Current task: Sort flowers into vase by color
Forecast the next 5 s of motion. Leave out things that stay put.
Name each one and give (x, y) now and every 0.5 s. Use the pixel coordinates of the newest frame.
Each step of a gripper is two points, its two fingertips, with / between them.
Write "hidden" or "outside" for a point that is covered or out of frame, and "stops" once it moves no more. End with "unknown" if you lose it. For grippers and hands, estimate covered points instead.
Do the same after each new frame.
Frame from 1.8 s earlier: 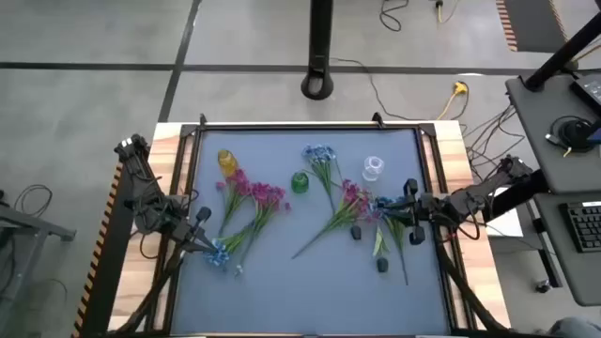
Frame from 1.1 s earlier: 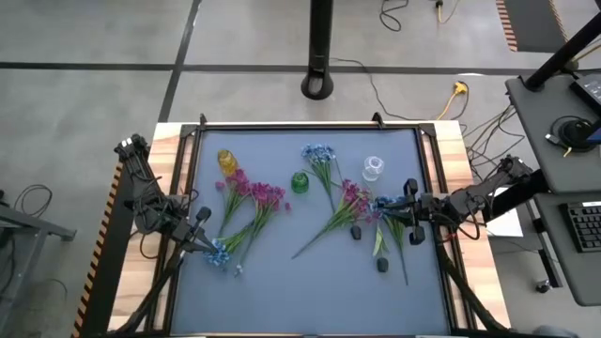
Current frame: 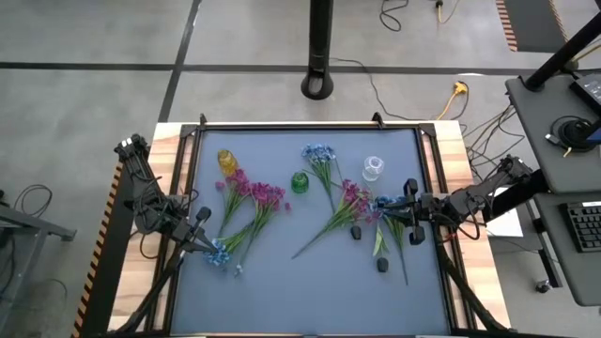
robot's left gripper: (217, 252)/(217, 252) (217, 252)/(217, 252) (217, 252)/(217, 252) (218, 250)/(218, 250) (197, 227)/(197, 227) (225, 216)/(225, 216) (244, 226)/(244, 226) (251, 233)/(251, 233) (256, 229)/(261, 233) (254, 228)/(261, 234) (252, 226)/(260, 233)
robot's right gripper: (383, 215)/(382, 211) (383, 215)/(382, 211) (383, 215)/(382, 211) (383, 215)/(382, 211) (384, 207)/(384, 204) (392, 194)/(391, 191) (390, 192)/(390, 189) (385, 196)/(385, 192) stops

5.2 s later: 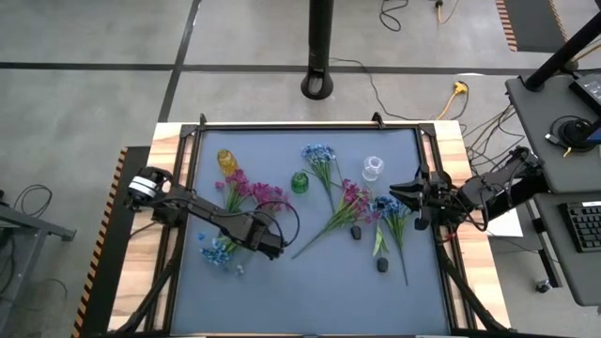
purple flower bunch: (264, 214) (266, 215) (268, 216) (265, 209) (264, 188) (252, 162) (264, 157) (296, 169) (296, 163) (306, 137) (308, 132)
blue flower bunch: (231, 244) (231, 244) (230, 243) (231, 242) (228, 239) (218, 240) (214, 242) (218, 245) stops
robot's left gripper: (257, 228)/(264, 234) (257, 229)/(264, 234) (263, 231)/(263, 231) (254, 222)/(255, 223) (249, 203)/(250, 204) (240, 180)/(241, 181) (244, 185)/(244, 186) (297, 186)/(297, 187) (297, 178)/(297, 178) (308, 155)/(308, 155) (307, 148)/(307, 148)

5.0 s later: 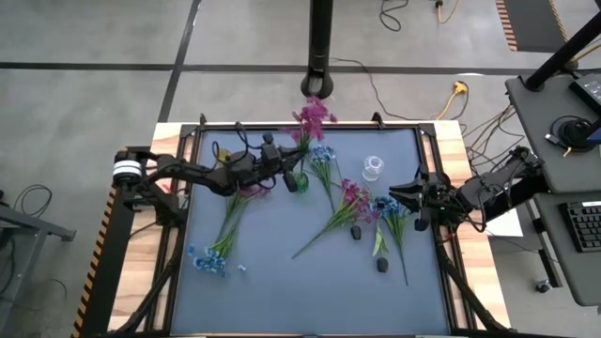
purple flower bunch: (308, 132) (307, 129) (306, 130) (305, 130) (303, 135) (302, 141) (313, 140) (317, 140) stops
robot's left gripper: (307, 148)/(307, 148) (306, 146)/(306, 146) (305, 148)/(305, 148) (304, 148)/(305, 150) (302, 151)/(303, 152) (302, 152)/(304, 157) (300, 157)/(305, 165) (298, 163)/(302, 172) (281, 197)/(285, 205) (277, 226)/(280, 234) (286, 231)/(289, 241)
robot's right gripper: (384, 197)/(385, 194) (384, 197)/(385, 194) (384, 197)/(385, 194) (384, 197)/(385, 194) (384, 197)/(385, 194) (384, 197)/(385, 194) (384, 197)/(385, 194) (384, 197)/(385, 194) (383, 202)/(383, 199) (374, 212)/(374, 209) (383, 236)/(385, 234)

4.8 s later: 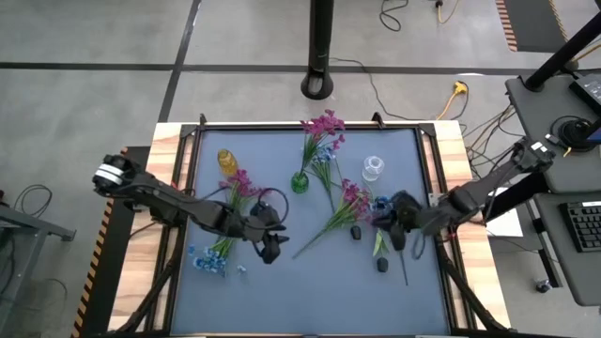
blue flower bunch: (395, 223) (395, 223) (395, 223) (395, 223) (395, 223) (395, 221) (390, 202) (388, 175) (385, 162) (378, 156) (373, 136)
robot's left gripper: (286, 230)/(289, 239) (278, 234)/(280, 244) (275, 234)/(277, 244) (275, 234)/(277, 244) (277, 234)/(279, 244) (277, 233)/(280, 243) (276, 232)/(279, 243) (275, 232)/(277, 242) (277, 227)/(280, 237) (282, 224)/(285, 234) (284, 221)/(287, 232)
robot's right gripper: (373, 225)/(374, 223) (400, 241)/(403, 239) (397, 242)/(408, 235) (394, 241)/(405, 235) (396, 238)/(402, 235) (398, 235)/(399, 235) (392, 218)/(392, 218) (384, 194)/(385, 193) (391, 167)/(392, 166) (365, 177)/(366, 177) (356, 153)/(356, 153)

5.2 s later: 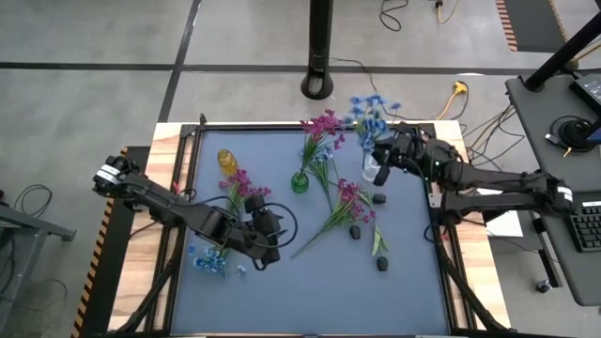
blue flower bunch: (371, 128) (386, 124) (394, 122) (394, 122) (392, 125) (387, 132) (381, 133) stops
robot's left gripper: (283, 218)/(286, 229) (278, 217)/(281, 227) (278, 216)/(281, 226) (277, 216)/(281, 226) (276, 216)/(280, 226) (276, 216)/(280, 226) (275, 218)/(279, 228) (246, 225)/(252, 233) (231, 214)/(237, 221) (226, 206)/(233, 211) (224, 208)/(234, 214)
robot's right gripper: (362, 140)/(363, 139) (383, 132)/(384, 131) (386, 132)/(386, 131) (385, 132)/(387, 131) (383, 135)/(387, 131) (379, 141)/(387, 134) (379, 147)/(390, 138) (384, 154)/(396, 146) (382, 164)/(393, 156) (379, 170)/(388, 161) (379, 171)/(387, 162)

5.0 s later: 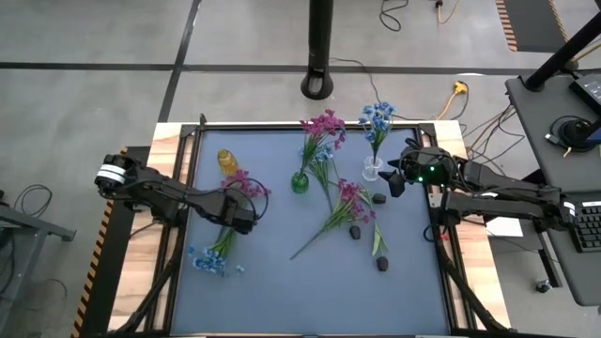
purple flower bunch: (238, 197) (238, 198) (237, 194) (257, 184) (294, 213) (296, 211) (316, 213) (317, 213) (318, 211) (319, 203) (320, 179)
robot's left gripper: (224, 208)/(234, 214) (228, 210)/(233, 213) (229, 204)/(229, 204) (258, 194)/(258, 194) (291, 218)/(291, 218) (302, 218)/(302, 218) (318, 218)/(318, 218) (318, 217)/(318, 217) (318, 217)/(318, 217) (313, 210)/(316, 220) (283, 201)/(287, 214)
robot's right gripper: (379, 171)/(387, 162) (379, 171)/(387, 162) (379, 171)/(387, 162) (379, 172)/(387, 163) (368, 197)/(370, 182) (347, 221)/(345, 202) (324, 227)/(322, 207) (315, 226)/(313, 209) (313, 221)/(313, 215) (314, 216)/(314, 215) (308, 181)/(308, 180)

